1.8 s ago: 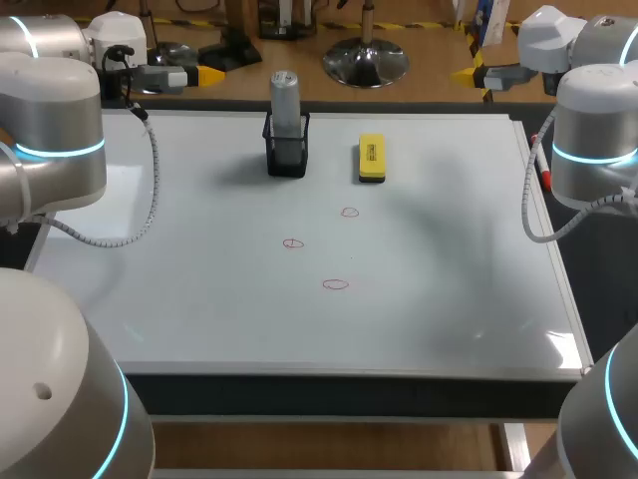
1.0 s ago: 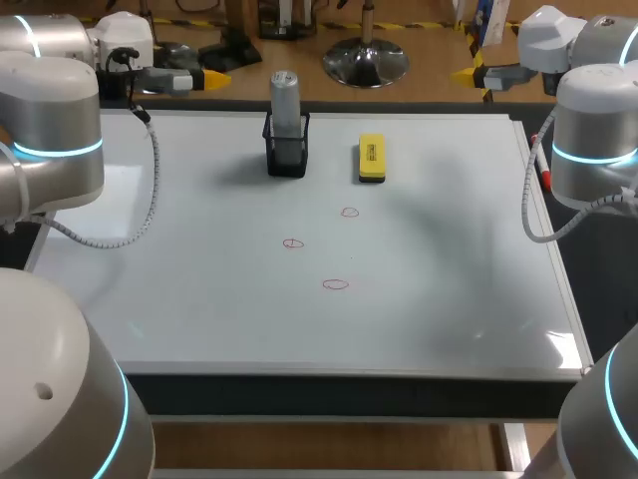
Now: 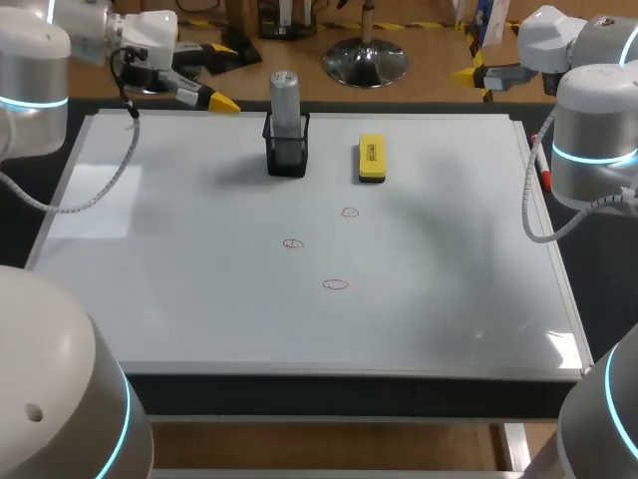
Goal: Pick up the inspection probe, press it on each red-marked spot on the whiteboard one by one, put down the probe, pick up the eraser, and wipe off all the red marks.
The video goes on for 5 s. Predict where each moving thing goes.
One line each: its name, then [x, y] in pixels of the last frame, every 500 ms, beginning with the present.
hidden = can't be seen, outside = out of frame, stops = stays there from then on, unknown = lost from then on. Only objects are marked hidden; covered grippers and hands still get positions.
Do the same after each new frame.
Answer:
grey cylindrical inspection probe: [286, 119] [286, 119] [286, 119] [286, 119] [286, 119] [287, 116] [287, 113] [285, 105] [283, 88] [271, 69] [235, 65]
robot's left gripper: [239, 78] [258, 91] [280, 94] [291, 93] [300, 97] [301, 98] [300, 97] [298, 87] [298, 71] [291, 48] [251, 46]

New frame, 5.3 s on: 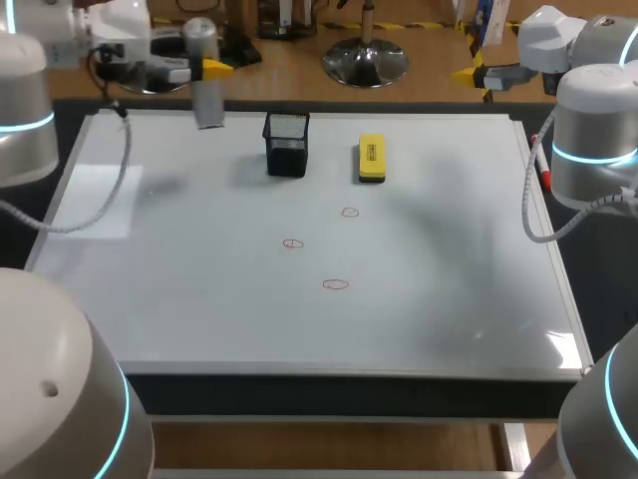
grey cylindrical inspection probe: [204, 72] [173, 96] [171, 115] stops
robot's left gripper: [218, 52] [185, 76] [182, 94] stops
robot's right gripper: [482, 54] [482, 54] [482, 54] [482, 54] [467, 71] [438, 94] [421, 109] [420, 107] [411, 114] [387, 142] [380, 154]

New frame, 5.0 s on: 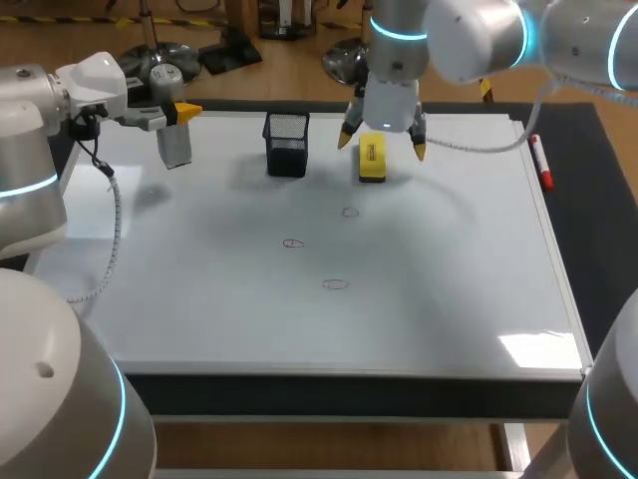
grey cylindrical inspection probe: [171, 115] [171, 115] [171, 115] [171, 115] [171, 115] [171, 115] [171, 115] [171, 115] [174, 118] [193, 139] [231, 170]
yellow whiteboard eraser: [372, 158] [372, 158] [372, 158] [373, 156] [389, 151] [429, 154] [469, 173] [488, 190] stops
robot's left gripper: [183, 94] [183, 94] [183, 94] [183, 94] [183, 94] [183, 94] [183, 94] [183, 94] [183, 94] [206, 119] [243, 147]
robot's right gripper: [380, 154] [378, 153] [373, 157] [372, 158] [388, 149] [432, 153] [473, 175] [488, 189] stops

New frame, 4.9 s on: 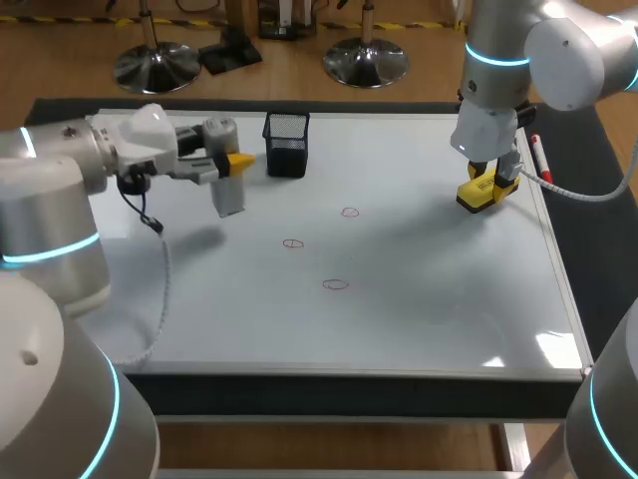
grey cylindrical inspection probe: [224, 166] [258, 190] [277, 201] [290, 201] [292, 201] [293, 201] [291, 202] [287, 199] [260, 192] [205, 187] [153, 188]
robot's left gripper: [235, 141] [272, 169] [289, 180] [304, 181] [307, 182] [307, 181] [305, 182] [304, 182] [277, 170] [215, 163] [155, 165]

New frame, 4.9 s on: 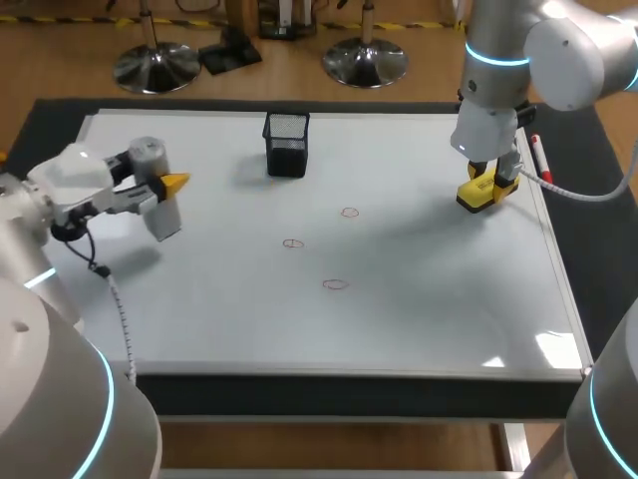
grey cylindrical inspection probe: [155, 188] [141, 191] [127, 194] stops
yellow whiteboard eraser: [487, 190] [487, 190] [487, 190] [444, 198] [389, 210] [327, 218] [283, 234] [277, 238] [274, 242] [286, 238] [309, 237]
robot's left gripper: [165, 163] [132, 168] stops
robot's right gripper: [488, 189] [488, 189] [488, 189] [465, 194] [391, 208] [328, 216] [284, 232] [270, 239] [274, 242] [287, 240] [309, 237]

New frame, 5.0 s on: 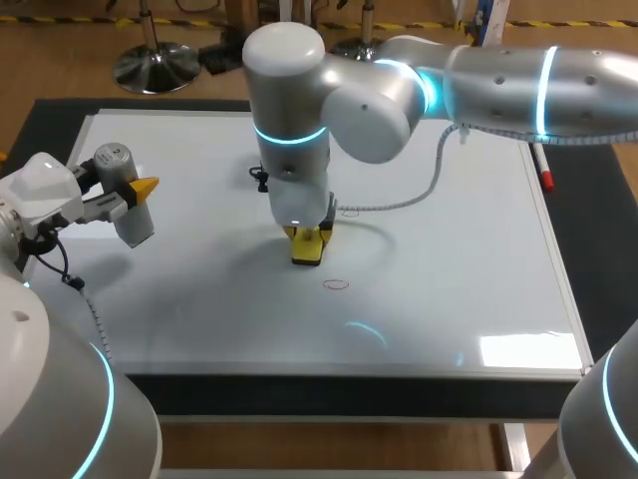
grey cylindrical inspection probe: [125, 195] [125, 195] [125, 195] [125, 195] [125, 195] [125, 195] [167, 174] [224, 154] [274, 154] [318, 157] [337, 164]
yellow whiteboard eraser: [309, 237] [345, 209] [409, 196] [469, 199] [487, 203] [491, 205] stops
robot's left gripper: [132, 169] [132, 169] [132, 169] [132, 169] [132, 169] [132, 168] [176, 150] [236, 133] [293, 134] [334, 141] [354, 148]
robot's right gripper: [309, 237] [339, 208] [409, 193] [472, 199] [491, 204] stops

